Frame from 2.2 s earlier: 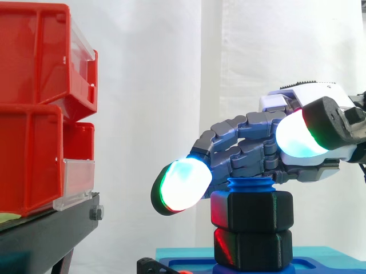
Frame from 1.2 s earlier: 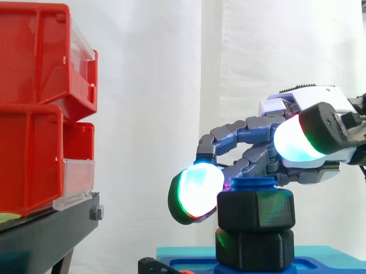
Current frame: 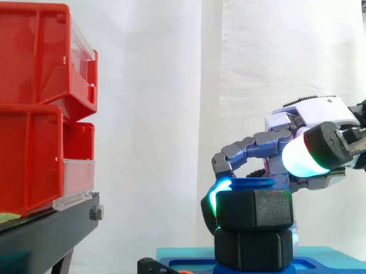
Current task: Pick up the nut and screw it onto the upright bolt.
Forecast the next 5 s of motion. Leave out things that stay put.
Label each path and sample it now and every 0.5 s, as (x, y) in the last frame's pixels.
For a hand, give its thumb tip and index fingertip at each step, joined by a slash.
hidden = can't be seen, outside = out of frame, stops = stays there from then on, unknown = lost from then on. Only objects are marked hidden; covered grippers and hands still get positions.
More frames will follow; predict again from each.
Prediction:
robot hand with glowing fingertips: (285, 161)/(230, 229) (305, 149)/(280, 219) (292, 98)/(231, 170) (261, 76)/(180, 149) (263, 77)/(167, 161) (279, 112)/(171, 174) (276, 111)/(171, 175) (279, 124)/(177, 189) (282, 133)/(182, 197) (287, 151)/(194, 217) (289, 157)/(205, 226)

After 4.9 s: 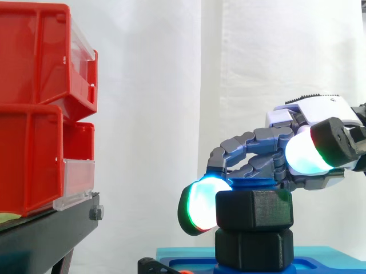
robot hand with glowing fingertips: (289, 156)/(204, 225) (288, 157)/(212, 229) (287, 159)/(218, 232) (287, 162)/(222, 233) (285, 164)/(226, 233) (286, 168)/(229, 234) (286, 161)/(216, 233) (281, 150)/(206, 220) (289, 165)/(205, 234) (301, 178)/(197, 232) (307, 185)/(197, 231)

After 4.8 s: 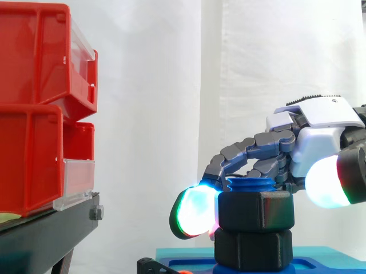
robot hand with glowing fingertips: (309, 186)/(193, 231) (304, 185)/(202, 233) (300, 184)/(212, 234) (296, 179)/(216, 235) (297, 174)/(215, 230) (304, 136)/(217, 195) (321, 66)/(241, 133) (344, 34)/(280, 113) (365, 23)/(325, 96) (365, 37)/(313, 101) (365, 37)/(309, 94)

